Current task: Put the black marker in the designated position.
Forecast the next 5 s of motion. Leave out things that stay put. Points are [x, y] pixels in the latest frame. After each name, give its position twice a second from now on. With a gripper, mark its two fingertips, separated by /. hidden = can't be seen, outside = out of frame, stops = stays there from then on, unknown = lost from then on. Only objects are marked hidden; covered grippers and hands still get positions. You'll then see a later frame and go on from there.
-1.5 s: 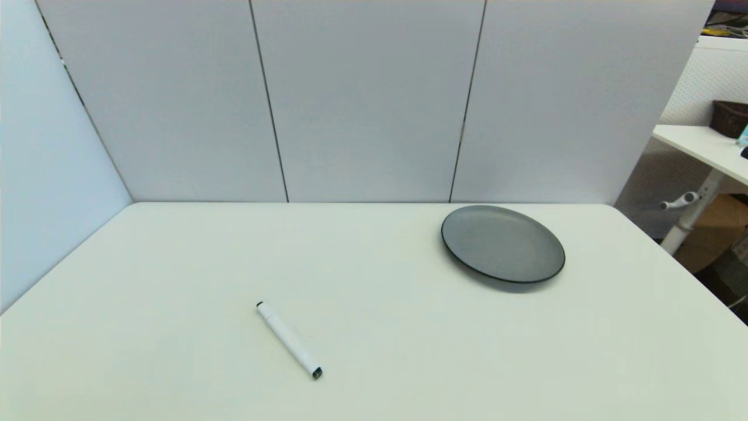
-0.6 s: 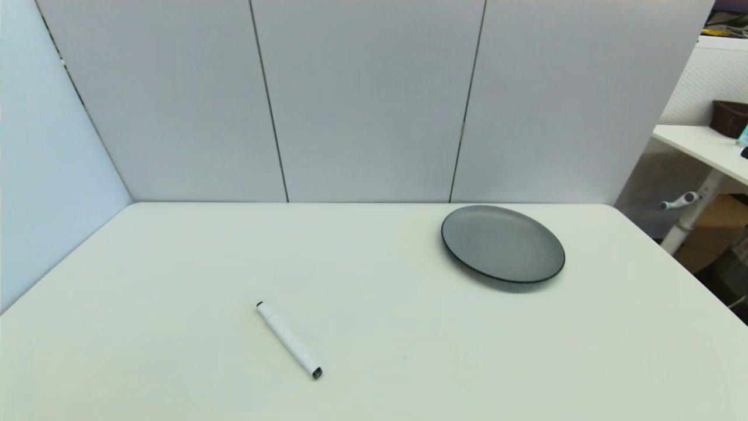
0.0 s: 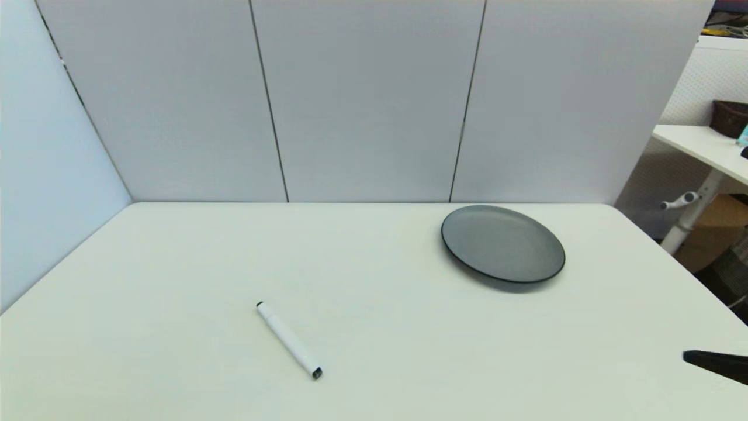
robot's right gripper: outside/[683, 355] [484, 327]/[514, 280] [396, 294]/[429, 258] [334, 332]/[369, 282] [266, 349]/[316, 294] [256, 336]/[311, 286] [263, 341]/[315, 293] [264, 344]/[315, 296] [248, 336]/[304, 291] [241, 353]/[298, 309] [244, 354]/[300, 310]

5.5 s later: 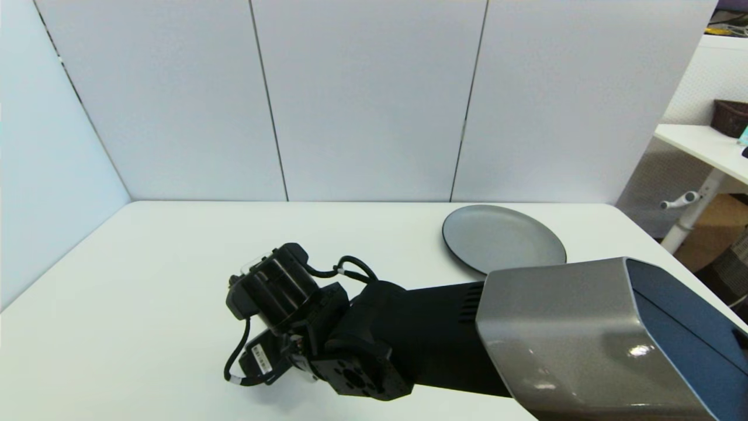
white marker with black ends: [289, 339] [299, 319] [309, 298] [327, 277] [468, 237] [601, 202] [617, 234] [600, 231] [586, 232] [583, 237] [583, 237]
robot's right gripper: [247, 350]/[303, 307] [263, 340]/[291, 318] [274, 329]/[280, 325] [315, 262]/[320, 259] [471, 182]/[476, 181] [590, 195]/[594, 194] [605, 226]/[609, 226] [588, 224]/[592, 224] [575, 225]/[579, 225] [562, 228]/[585, 227] [579, 189]/[617, 186]

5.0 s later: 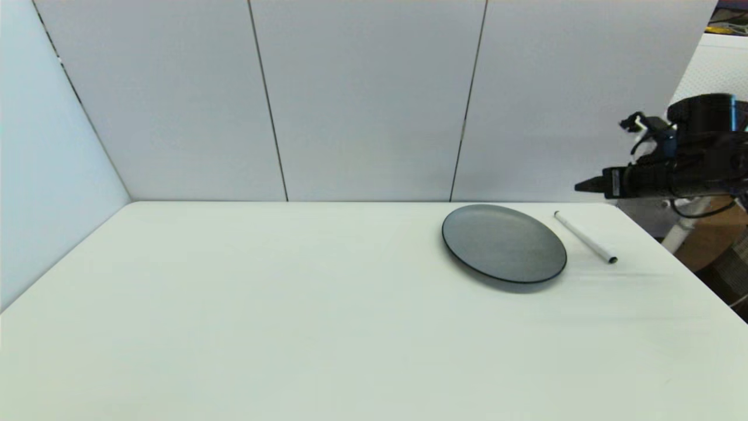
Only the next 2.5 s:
robot's right gripper: [579, 189]/[617, 186] [655, 171]/[716, 167] outside outside outside outside

